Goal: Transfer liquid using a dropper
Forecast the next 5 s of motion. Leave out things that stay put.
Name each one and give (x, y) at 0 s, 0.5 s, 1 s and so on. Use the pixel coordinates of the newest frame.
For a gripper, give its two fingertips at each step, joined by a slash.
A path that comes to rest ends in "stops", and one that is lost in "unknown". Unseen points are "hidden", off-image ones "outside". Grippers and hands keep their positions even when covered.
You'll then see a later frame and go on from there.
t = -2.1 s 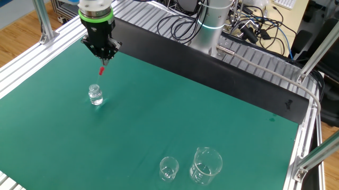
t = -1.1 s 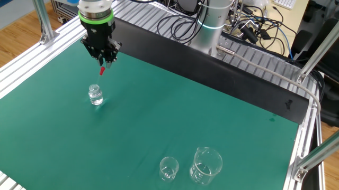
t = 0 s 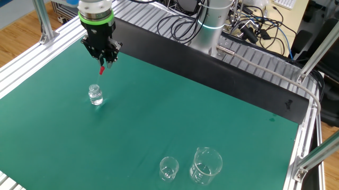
gripper: (108, 66)/(103, 65) (109, 66)/(103, 64) (108, 67)/(103, 65) (107, 71)/(101, 70) (106, 74)/(101, 72) (105, 74)/(100, 72) (105, 74)/(100, 72) (103, 73)/(102, 73) (103, 73)/(101, 72) (101, 72)/(99, 71) (100, 69)/(98, 68)

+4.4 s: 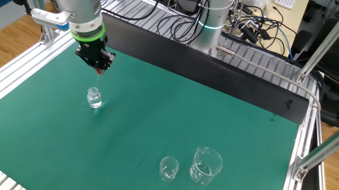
gripper: (101, 72)/(99, 72) (100, 69)/(98, 69) (100, 65)/(98, 64) (103, 64)/(98, 62) (103, 66)/(97, 65) (99, 64)/(94, 63) (99, 63)/(94, 61) (99, 66)/(94, 64) stops

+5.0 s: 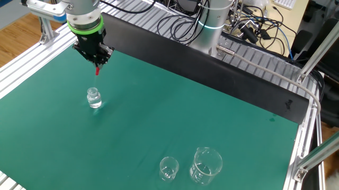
glass dropper with red bulb: (96, 83) (97, 80) (98, 78) (102, 74) (111, 72) (122, 73) (126, 74) (127, 74) (127, 76) (130, 80) (135, 83)
gripper: (101, 68)/(96, 66) (99, 66)/(99, 66) (102, 61)/(102, 61) (111, 56)/(110, 56) (118, 55)/(118, 55) (126, 56)/(126, 56) (131, 57)/(131, 57) (131, 57)/(131, 57) (131, 57)/(131, 57) (133, 61)/(133, 61) (140, 66)/(140, 66)

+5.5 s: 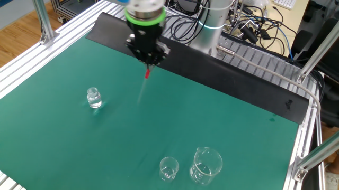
glass dropper with red bulb: (144, 87) (154, 90) (164, 94) (171, 97) (177, 100) (179, 101) (180, 101) (181, 103) (188, 112) (187, 122) (187, 131)
gripper: (152, 69)/(151, 69) (164, 74)/(163, 74) (177, 79)/(177, 78) (188, 84)/(188, 84) (188, 84)/(188, 84) (188, 84)/(188, 84) (188, 84)/(188, 84) (191, 86)/(191, 86) (198, 95)/(197, 95) (198, 107)/(198, 107) (198, 115)/(197, 115)

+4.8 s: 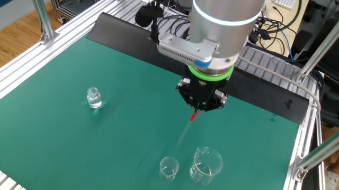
glass dropper with red bulb: (187, 128) (187, 135) (188, 138) (190, 138) (189, 137) (190, 138) (191, 139) (190, 141) (189, 147) (185, 148) (181, 151)
gripper: (197, 114)/(197, 113) (198, 121)/(198, 121) (200, 123)/(199, 123) (201, 123)/(200, 122) (201, 122)/(200, 122) (201, 122)/(200, 122) (200, 122)/(200, 122) (202, 127)/(202, 126) (198, 131)/(197, 131) (194, 133)/(193, 133) (187, 137)/(187, 137)

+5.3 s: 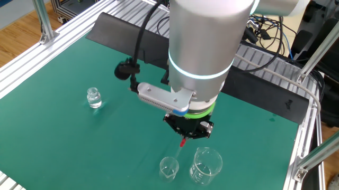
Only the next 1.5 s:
gripper: (186, 139)/(186, 139) (187, 140)/(184, 139) (191, 129)/(178, 124) (175, 114)/(175, 113)

